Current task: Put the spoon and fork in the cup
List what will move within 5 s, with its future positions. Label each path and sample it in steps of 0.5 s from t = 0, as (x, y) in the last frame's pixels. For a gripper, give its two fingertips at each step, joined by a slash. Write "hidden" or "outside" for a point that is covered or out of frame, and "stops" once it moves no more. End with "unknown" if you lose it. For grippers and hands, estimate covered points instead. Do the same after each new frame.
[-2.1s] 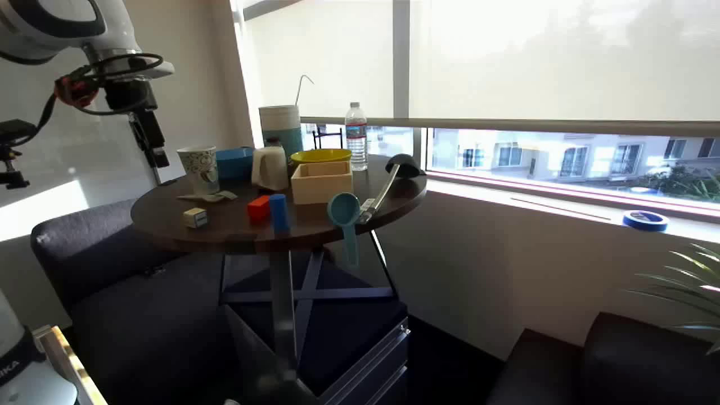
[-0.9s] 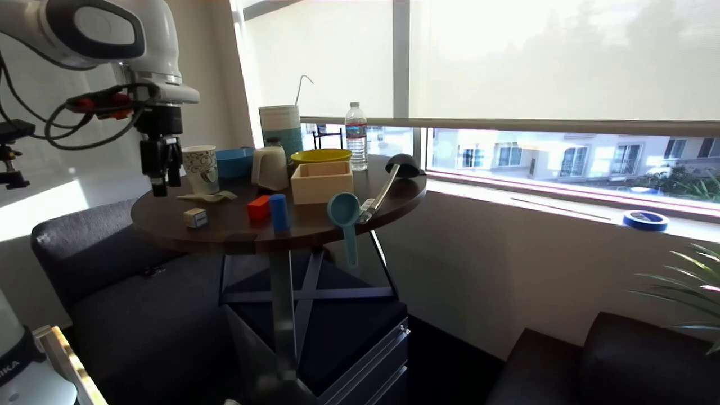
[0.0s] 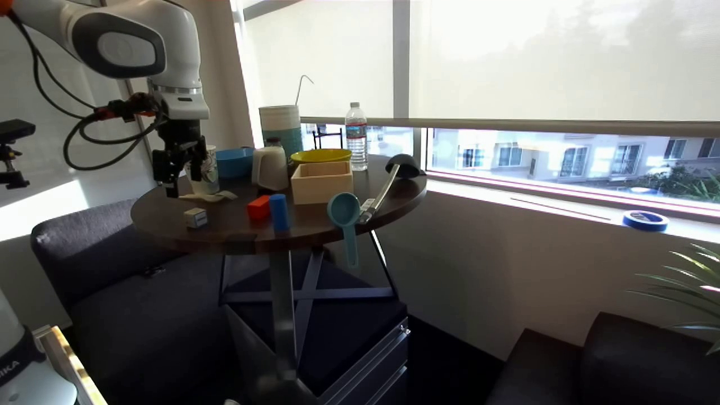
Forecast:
white plastic spoon: (213, 196) (213, 196) (213, 196) (213, 196) (213, 196) (212, 195) (211, 193) (211, 192) (209, 188) (205, 181) (197, 166)
white plastic fork: (202, 198) (202, 198) (202, 198) (202, 198) (202, 198) (201, 197) (198, 196) (194, 194) (192, 191) (187, 191) (168, 202)
gripper: (175, 196)/(196, 181) (177, 201)/(203, 187) (192, 197)/(218, 181) (198, 201)/(223, 186) (203, 202)/(226, 190) (204, 203)/(229, 189) (211, 203)/(224, 196) (218, 198)/(220, 197) (219, 198)/(221, 197) (212, 190)/(214, 189) (191, 176)/(193, 175)

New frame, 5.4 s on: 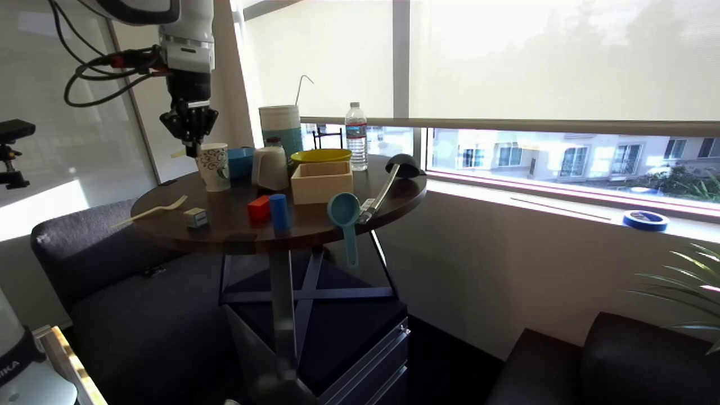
white plastic spoon: (190, 153) (203, 147) (216, 141) (224, 140) (222, 147) (220, 154) (219, 158) (219, 158) (219, 158) (219, 158) hidden
gripper: (194, 157)/(196, 156) (207, 135)/(209, 134) (226, 120)/(227, 120) (234, 120)/(235, 120) (222, 130)/(222, 130) (222, 122)/(223, 119) (215, 129)/(230, 118) (192, 164)/(219, 153) (171, 187)/(204, 178) (159, 189)/(195, 185) (162, 195)/(193, 191)

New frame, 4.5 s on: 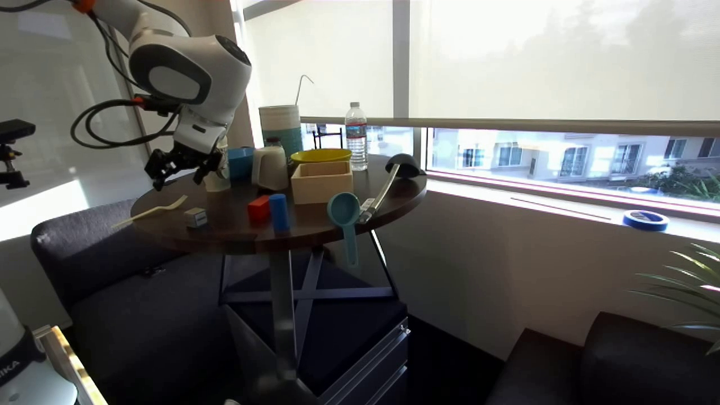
white plastic fork: (152, 211) (152, 211) (152, 211) (152, 211) (149, 211) (153, 205) (165, 170) (178, 153) (190, 135) (202, 121) (209, 144)
gripper: (159, 189)/(195, 184) (162, 194)/(194, 191) (168, 197)/(190, 194) (168, 199)/(189, 197) (177, 199)/(180, 199) (178, 186)/(179, 186) (169, 139)/(170, 138) (164, 97)/(164, 96) (179, 77)/(180, 76) (185, 97)/(185, 96) (197, 119)/(197, 118)

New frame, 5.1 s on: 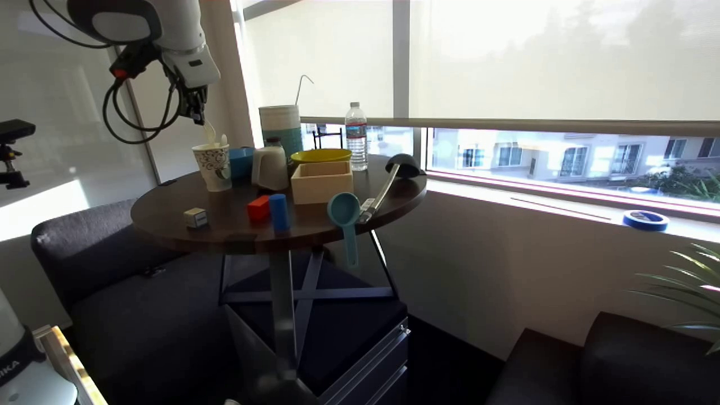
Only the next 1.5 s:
gripper: (200, 124)/(200, 123) (200, 134)/(205, 123) (196, 131)/(202, 111) (194, 122)/(191, 108)

